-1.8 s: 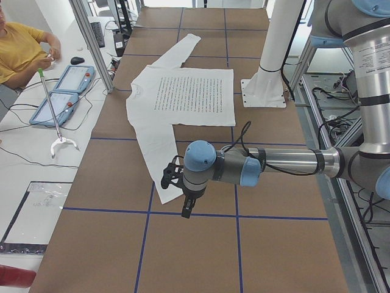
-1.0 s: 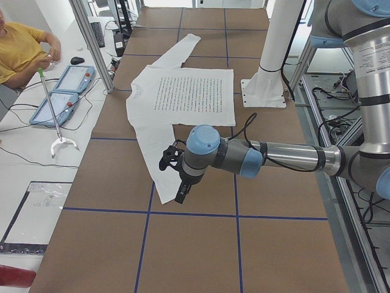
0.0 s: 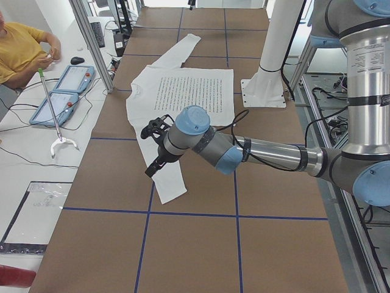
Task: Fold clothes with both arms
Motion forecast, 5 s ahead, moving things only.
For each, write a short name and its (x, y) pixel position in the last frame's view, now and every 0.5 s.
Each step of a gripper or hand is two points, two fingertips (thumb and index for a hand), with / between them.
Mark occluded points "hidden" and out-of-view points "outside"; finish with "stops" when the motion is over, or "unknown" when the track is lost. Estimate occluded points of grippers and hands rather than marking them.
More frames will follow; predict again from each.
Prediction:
hand on the left: (51, 57)/(54, 59) (50, 56)/(52, 58) (50, 56)/(52, 58) (50, 56)/(52, 59) (51, 57)/(53, 59) (51, 57)/(54, 59) (38, 47)/(39, 47) (2, 19)/(1, 15) (21, 27)/(22, 26) (42, 36)/(44, 37) (59, 43)/(62, 47)
hand on the right: (50, 54)/(55, 59) (51, 54)/(55, 59) (51, 54)/(57, 60) (52, 54)/(57, 60) (52, 54)/(57, 60) (53, 54)/(57, 60) (53, 54)/(57, 60) (52, 54)/(57, 60) (55, 51)/(60, 57) (58, 49)/(63, 55) (61, 47)/(65, 53)
robot's right gripper: (191, 12)/(189, 7) (189, 29)/(189, 25) (189, 34)/(189, 30) (190, 36)/(190, 32) (190, 37)/(191, 33) (191, 37)/(191, 34) (191, 36)/(191, 36) (188, 31)/(188, 31) (183, 22)/(183, 22) (171, 29)/(171, 29) (159, 49)/(159, 49)

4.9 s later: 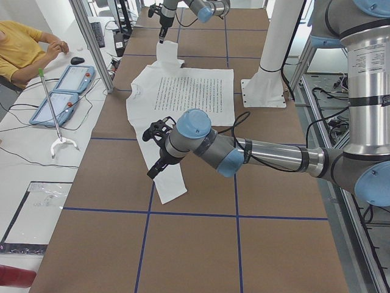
robot's left gripper: (152, 175)/(168, 160) (153, 176)/(169, 160) (154, 178)/(169, 162) (153, 181)/(168, 166) (151, 180)/(167, 164) (147, 172)/(163, 158) (155, 166)/(171, 154) (166, 176)/(181, 164) (171, 192)/(186, 180) (174, 193)/(189, 182) (178, 192)/(189, 184)
robot's right gripper: (161, 44)/(161, 44) (154, 80)/(154, 79) (162, 91)/(162, 91) (163, 95)/(165, 92) (160, 94)/(165, 86) (153, 75)/(157, 67) (160, 39)/(160, 32) (176, 21)/(174, 16) (183, 16)/(180, 12) stops

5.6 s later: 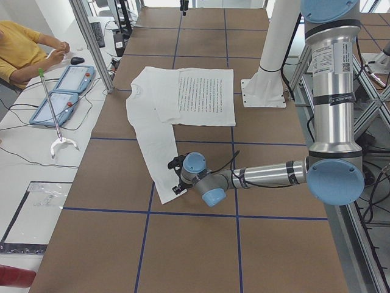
white long-sleeved printed shirt: (174, 107) (174, 107) (174, 106) (175, 104) (176, 102) (178, 99) (180, 97) stops
robot's left gripper: (179, 192)/(188, 185) (180, 191)/(186, 187) (175, 185)/(175, 185) (160, 156)/(160, 156) (150, 117)/(150, 117) (153, 79)/(153, 79) (164, 65)/(164, 64) (175, 69)/(176, 67) (178, 71)/(182, 61) (171, 82)/(178, 71) (164, 94)/(174, 83)
robot's right gripper: (184, 16)/(182, 12) (184, 16)/(182, 12) (184, 16)/(182, 11) (184, 16)/(182, 11) (184, 16)/(182, 11) (184, 16)/(182, 12) (184, 16)/(182, 12) (184, 16)/(182, 12) (182, 17)/(180, 12) (177, 36)/(177, 31) (176, 64)/(177, 57)

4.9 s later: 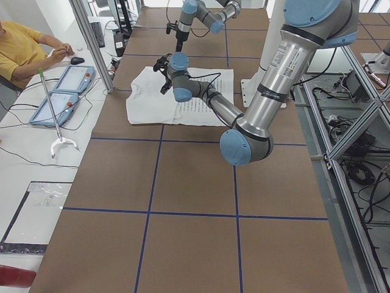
robot's left gripper: (165, 92)/(174, 81) (163, 96)/(174, 85) (164, 96)/(174, 85) (164, 96)/(174, 85) (164, 96)/(174, 85) (164, 96)/(174, 85) (165, 95)/(175, 84) (179, 96)/(186, 83) (202, 103)/(206, 89) (226, 115)/(226, 101) (234, 123)/(233, 111)
robot's right gripper: (176, 60)/(177, 53) (177, 79)/(178, 70) (177, 83)/(178, 73) (180, 84)/(180, 73) (181, 80)/(181, 70) (182, 71)/(181, 60) (183, 64)/(182, 54) (191, 55)/(191, 47) (205, 57)/(205, 51) (217, 59)/(217, 53) (218, 60)/(218, 54)

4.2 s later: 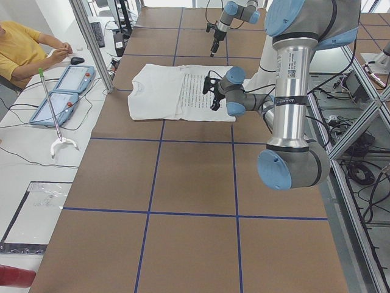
robot's left gripper: (213, 108)/(215, 94) (232, 120)/(231, 106) (234, 123)/(233, 112) (233, 121)/(233, 112) (233, 122)/(233, 113) (233, 120)/(233, 114) (233, 118)/(232, 116) (231, 111)/(231, 111) (230, 104)/(230, 103) (230, 101)/(230, 101) (231, 100)/(231, 100)
robot's right gripper: (212, 57)/(212, 52) (218, 59)/(218, 54) (218, 60)/(218, 54) (218, 60)/(218, 54) (218, 60)/(218, 54) (218, 60)/(218, 54) (218, 60)/(218, 54) (219, 61)/(220, 55) (225, 64)/(225, 59) (227, 67)/(227, 64) (228, 69)/(229, 65)

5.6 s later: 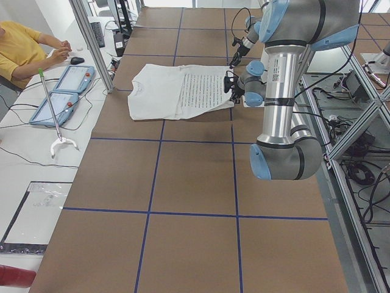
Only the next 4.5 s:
white long-sleeved printed shirt: (180, 92) (180, 92) (180, 91) (182, 90) (185, 88) (185, 87) (183, 88) (181, 89) (176, 90) (172, 92)
hand on the left: (66, 48)/(69, 50) (27, 26)/(29, 24) (6, 18)/(8, 16) (23, 27)/(25, 25) (52, 39)/(55, 40) (53, 40)/(56, 41) (27, 30)/(30, 28) (8, 21)/(9, 17) (4, 19)/(5, 15) (1, 17)/(0, 13)
robot's left gripper: (231, 100)/(231, 100) (231, 100)/(231, 100) (231, 99)/(231, 99) (231, 99)/(231, 98) (233, 91)/(233, 90) (238, 74)/(238, 74) (222, 72)/(222, 72) (193, 77)/(193, 77) (169, 85)/(169, 84) (157, 97)/(157, 97)
robot's right gripper: (230, 69)/(230, 66) (231, 69)/(231, 66) (231, 69)/(231, 66) (230, 67)/(230, 67) (233, 57)/(233, 56) (233, 37)/(233, 37) (219, 32)/(219, 31) (197, 29)/(197, 29) (179, 34)/(179, 34) (169, 45)/(169, 45)

